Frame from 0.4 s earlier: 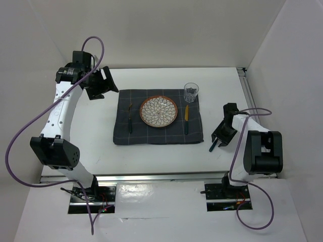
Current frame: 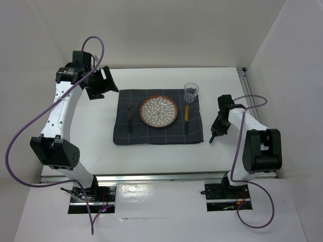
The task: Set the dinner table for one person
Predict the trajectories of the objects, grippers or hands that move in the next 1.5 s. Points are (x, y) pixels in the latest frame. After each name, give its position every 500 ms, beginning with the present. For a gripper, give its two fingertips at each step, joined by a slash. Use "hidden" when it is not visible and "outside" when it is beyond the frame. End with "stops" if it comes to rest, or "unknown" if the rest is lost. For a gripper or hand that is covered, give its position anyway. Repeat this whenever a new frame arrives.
gold spoon with dark green handle: (217, 131) (193, 120) stops
robot's right gripper: (213, 134)/(216, 135) (190, 122)/(193, 123) (189, 122)/(194, 123) (221, 102)/(235, 112)

